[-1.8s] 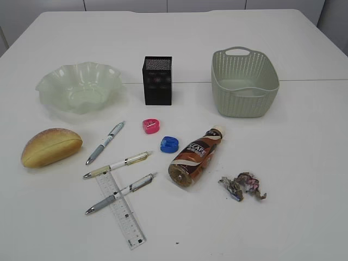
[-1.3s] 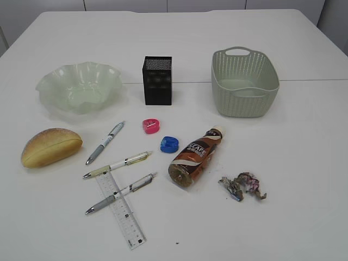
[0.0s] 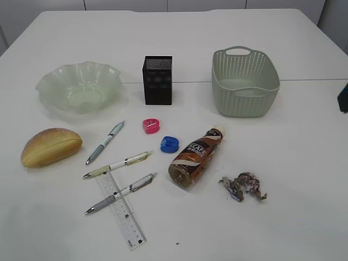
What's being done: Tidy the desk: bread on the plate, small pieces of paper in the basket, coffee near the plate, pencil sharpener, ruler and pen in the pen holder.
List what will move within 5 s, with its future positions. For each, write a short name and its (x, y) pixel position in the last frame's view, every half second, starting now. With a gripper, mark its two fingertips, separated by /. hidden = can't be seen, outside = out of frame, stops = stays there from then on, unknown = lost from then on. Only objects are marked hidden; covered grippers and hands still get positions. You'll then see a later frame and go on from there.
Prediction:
bread roll: (52, 147) (52, 147) (52, 147) (52, 147) (52, 148) (54, 149) (56, 127) (69, 75) (74, 69) (75, 77) (74, 77)
robot's left gripper: outside (5, 98)/(25, 112) (41, 126)/(53, 144) (41, 132)/(54, 152) (44, 136)/(57, 156) (50, 147)/(59, 158) (53, 131)/(59, 135) (68, 72)/(76, 74) (75, 59)/(83, 61) (72, 77)/(82, 79) (69, 78)/(90, 80)
robot's right gripper: (345, 106)/outside (304, 109)/(342, 112) (299, 112)/(336, 115) (299, 112)/(336, 115) (301, 113)/(338, 115) (304, 99)/(341, 100) (305, 93)/(342, 93) (305, 93)/(342, 93) (304, 93)/(341, 94) (298, 92)/(335, 95) (298, 90)/(336, 96)

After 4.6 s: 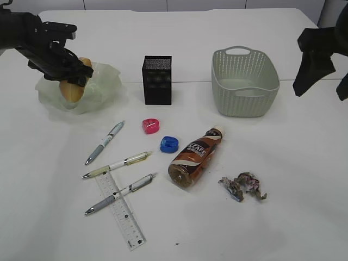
robot's left gripper: (72, 80)/(84, 82) (69, 78)/(90, 79) (66, 72)/(88, 74) (64, 73)/(89, 76) (53, 60)/(79, 62) (42, 60)/(69, 60) (17, 42)/(48, 39) outside outside outside outside
robot's right gripper: (298, 92)/(335, 95) (298, 90)/(336, 96) (298, 90)/(337, 96) (299, 89)/(338, 96) (303, 90)/(343, 96) (298, 89)/(336, 96) (289, 103)/(328, 110) (277, 137)/(315, 136) (255, 162)/(286, 159) (242, 171)/(268, 164) (240, 184)/(265, 178)

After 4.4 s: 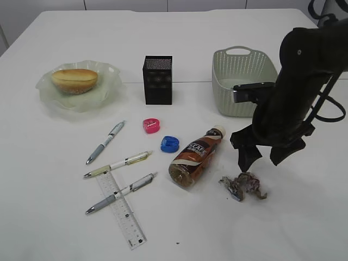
pinkish crumpled paper: (251, 184) (251, 184) (251, 184) (254, 185) (250, 167) (239, 119) (237, 61) (254, 44) (254, 64) (251, 85) (249, 98)
robot's right gripper: (242, 169)/(269, 162) (241, 181)/(265, 175) (239, 187)/(263, 181) (242, 191)/(262, 185) (252, 180)/(252, 180) (233, 128)/(233, 128) (234, 62)/(235, 62) (260, 40)/(261, 40) (242, 61)/(258, 60) (242, 58)/(267, 56) (224, 52)/(248, 55)

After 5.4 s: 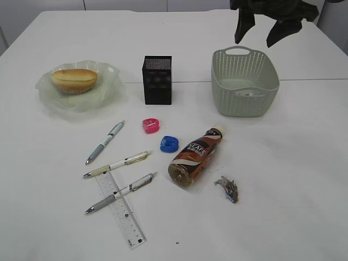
robot's right gripper: (236, 40)/(263, 43) (276, 59)/(309, 61) (273, 113)/(304, 108) (242, 149)/(270, 145) (231, 167)/(258, 165) (222, 178)/(247, 173) (214, 185)/(237, 175) (214, 190)/(236, 179) (221, 196)/(242, 184) (221, 198)/(242, 187) (231, 192)/(232, 192)

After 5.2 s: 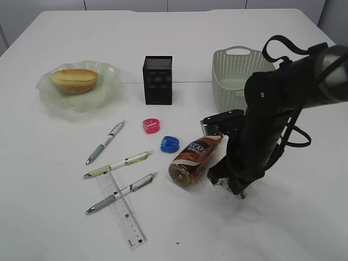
grey crumpled paper: (233, 187) (242, 173) (238, 101) (239, 58) (246, 58) (244, 80) (242, 96) stops
robot's right gripper: (233, 192)/(233, 192) (243, 178)/(243, 178) (231, 104)/(231, 104) (238, 51)/(238, 51) (245, 60)/(247, 61) (232, 63)/(255, 65) (232, 38)/(256, 42) outside outside outside (285, 89)/(319, 111)

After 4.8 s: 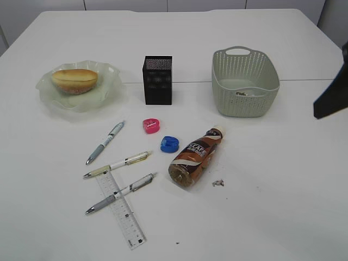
robot's right gripper: (319, 113)/outside (276, 86)/(308, 109) (232, 76)/(261, 98) (206, 101)/(238, 111) (191, 131)/(223, 141) (186, 141)/(215, 154) (172, 147)/(198, 162) (172, 150)/(198, 165) (175, 147)/(200, 161) (175, 148)/(199, 162) (176, 155)/(201, 169)

